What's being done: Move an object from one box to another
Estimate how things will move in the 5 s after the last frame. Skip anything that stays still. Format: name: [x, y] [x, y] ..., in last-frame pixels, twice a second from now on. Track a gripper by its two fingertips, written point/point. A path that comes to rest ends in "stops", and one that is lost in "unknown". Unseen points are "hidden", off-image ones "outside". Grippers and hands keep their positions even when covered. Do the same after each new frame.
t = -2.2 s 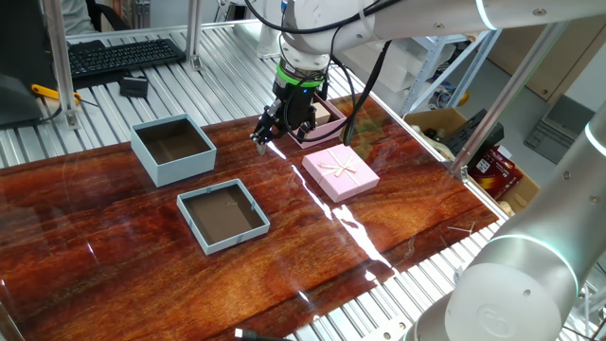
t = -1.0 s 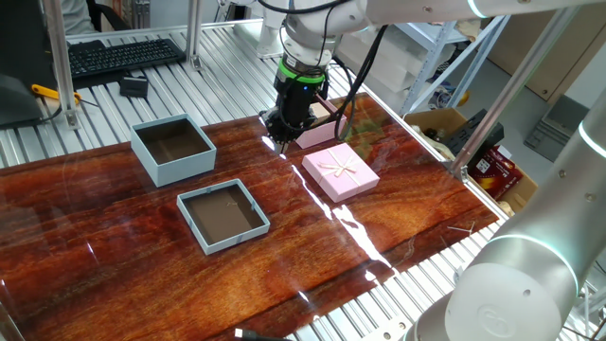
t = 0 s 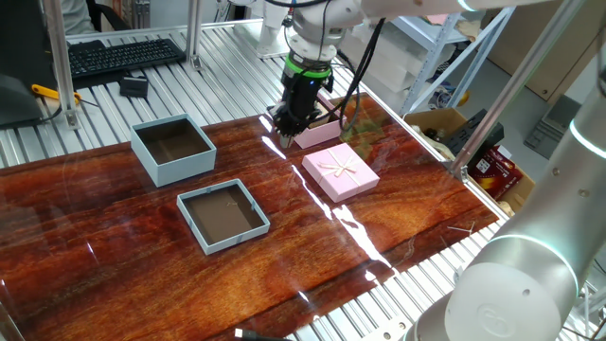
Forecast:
gripper: [285, 146]/[285, 146] [291, 137]/[291, 137] [295, 132]/[295, 132] [298, 127]/[298, 127] [303, 131]/[303, 131] [303, 143]/[303, 143] stops

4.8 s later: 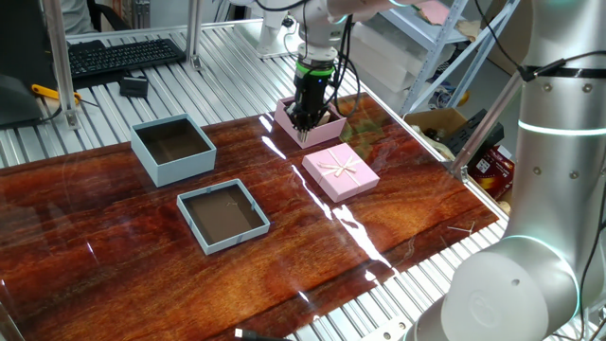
gripper: [302, 141]/[302, 141] [303, 142]/[303, 142] [303, 142]/[303, 142] [302, 141]/[302, 141] [303, 141]/[303, 141] [306, 139]/[306, 139] [308, 128]/[308, 128] [312, 119]/[312, 119] [315, 115]/[315, 115] [317, 113]/[317, 113] [316, 113]/[321, 111]

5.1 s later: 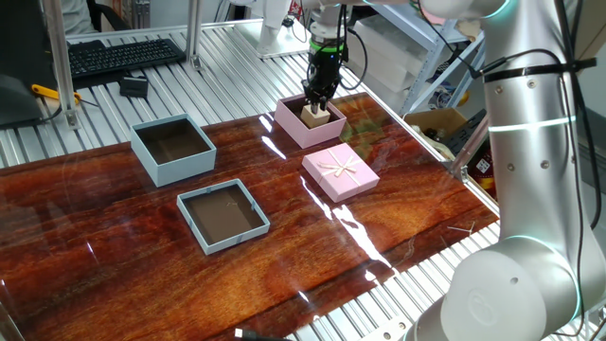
gripper: [315, 112]/[321, 110] [312, 112]/[323, 108] [311, 110]/[322, 106] [310, 111]/[325, 106] [310, 112]/[325, 107] [307, 111]/[328, 105] [306, 113]/[326, 107] [304, 115]/[325, 110] stops

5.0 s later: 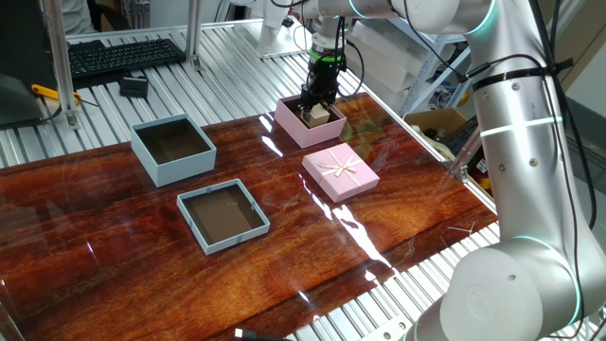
wooden block: [315, 117] [315, 117] [313, 116] [312, 114] [310, 111] [309, 107] [312, 105] [309, 105] [298, 107] [288, 113] [277, 118]
gripper: [306, 119]/[324, 114] [308, 119]/[322, 115] [306, 117]/[321, 114] [304, 115]/[319, 112] [302, 111]/[317, 108] [304, 107]/[319, 104] [305, 106]/[321, 102] [298, 105]/[315, 103] [285, 108]/[302, 106] [270, 112]/[289, 111] [261, 120]/[280, 120]

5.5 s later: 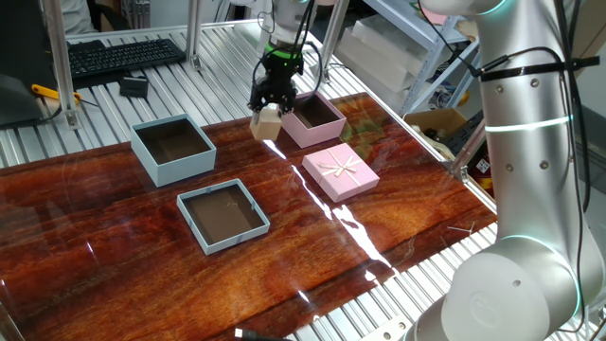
wooden block: [266, 124] [265, 125] [265, 126] [265, 126] [264, 126] [264, 125] [265, 126] [264, 126] [257, 123] [245, 117] [228, 112]
gripper: [256, 123]/[276, 124] [255, 125]/[275, 125] [256, 126]/[275, 125] [256, 126]/[274, 123] [257, 127]/[275, 124] [256, 126]/[274, 123] [256, 126]/[274, 123] [257, 127]/[275, 124] [246, 121]/[264, 119] [234, 116]/[253, 115] [218, 111]/[238, 110]

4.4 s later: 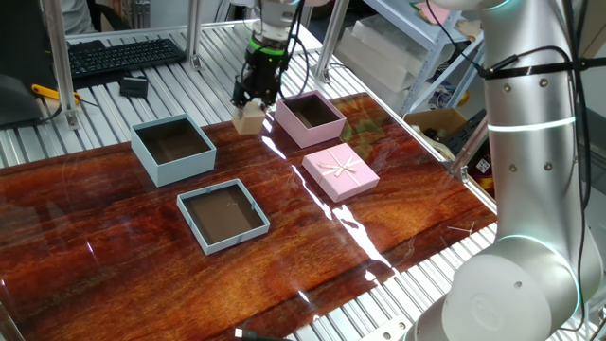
wooden block: [248, 118] [231, 113] [217, 110] [205, 116] [199, 123] [192, 129] [185, 132] [179, 136] [177, 139] stops
gripper: [237, 117]/[255, 116] [222, 112]/[241, 111] [205, 111]/[226, 109] [194, 115]/[216, 113] [187, 123]/[210, 120] [181, 129]/[203, 126] [172, 133]/[196, 131] [168, 136]/[191, 134] [166, 140]/[189, 137] stops

